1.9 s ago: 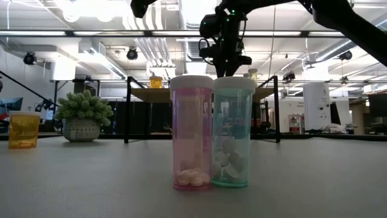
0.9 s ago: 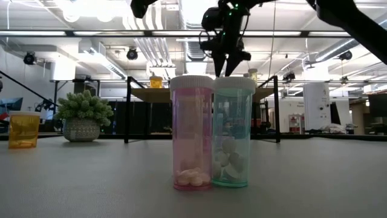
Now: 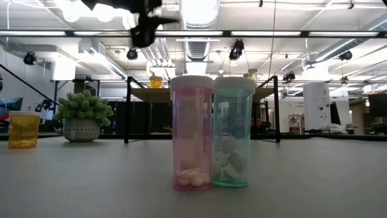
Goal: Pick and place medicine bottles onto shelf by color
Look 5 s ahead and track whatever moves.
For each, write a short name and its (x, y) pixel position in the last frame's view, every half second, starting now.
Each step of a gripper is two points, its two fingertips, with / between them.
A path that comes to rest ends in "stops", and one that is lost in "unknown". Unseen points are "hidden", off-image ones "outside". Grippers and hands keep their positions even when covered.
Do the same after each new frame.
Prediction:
orange pill bottle: (24, 130) (24, 130) (24, 130) (24, 130) (32, 130) (43, 130) (49, 130) (60, 130) (67, 130) stops
robot's left gripper: (180, 17)/outside (61, 73)/(76, 63) (16, 90)/(28, 90) (11, 100)/(21, 102) (10, 108)/(21, 112) (27, 114)/(38, 117) (30, 121)/(41, 124) (44, 112)/(53, 114) (47, 112)/(57, 112) (56, 110)/(72, 112) (57, 123)/(72, 126)

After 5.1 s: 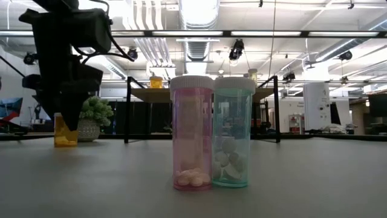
orange pill bottle: (67, 130) (95, 95) (124, 61) (142, 61) (147, 72) (149, 77) (149, 79) stops
robot's left gripper: (59, 123)/(72, 126) (79, 114)/(89, 114) (121, 63)/(130, 57) (141, 62)/(148, 58) (146, 72)/(150, 70) (145, 78)/(150, 77) (145, 80)/(150, 79) (146, 82)/(152, 81) (149, 72)/(156, 71) (161, 44)/(168, 37) (191, 40)/(197, 28)

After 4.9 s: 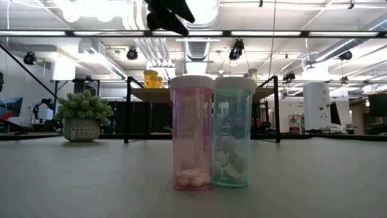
purple pill bottle: hidden hidden hidden hidden hidden hidden hidden (189, 72) (177, 76) (161, 78) (156, 79)
robot's left gripper: (185, 35)/(191, 23) (206, 59)/(213, 44) (214, 102)/(219, 97) (212, 119)/(216, 116) (213, 118)/(215, 117) (222, 86)/(226, 83) (223, 58)/(227, 55) (198, 61)/(204, 59) (175, 69)/(180, 68) (157, 71)/(163, 71) (154, 75)/(160, 74)

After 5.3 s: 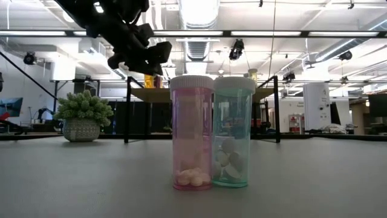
robot's left gripper: (155, 75)/(160, 74) (154, 76)/(161, 75) (153, 72)/(162, 71) (152, 59)/(161, 57) (163, 28)/(170, 24) outside (181, 8)/outside (182, 3)/outside outside outside outside

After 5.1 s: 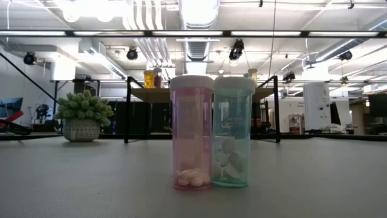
robot's left gripper: outside outside outside (205, 3)/(175, 0) (203, 17)/(160, 11) (211, 61)/(166, 63) (216, 81)/(172, 88) (209, 94)/(178, 100) (210, 91)/(181, 96) (209, 89)/(179, 94) (211, 84)/(182, 89)

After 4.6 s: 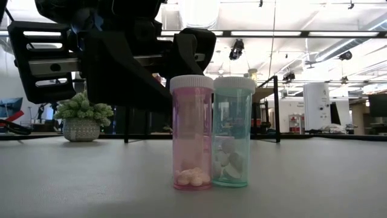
pale yellow pill bottle: hidden hidden hidden (240, 57) (226, 38) (196, 52) (179, 71) (175, 80) (174, 82) stops
robot's left gripper: (209, 89)/(179, 94) (210, 84)/(184, 89) (213, 76)/(194, 79) (247, 25)/(243, 23) (221, 27)/(223, 24) (194, 45)/(197, 44) (179, 64)/(180, 64) (176, 75)/(178, 75) (175, 76)/(177, 77) (173, 79)/(175, 79) (172, 80)/(175, 81)

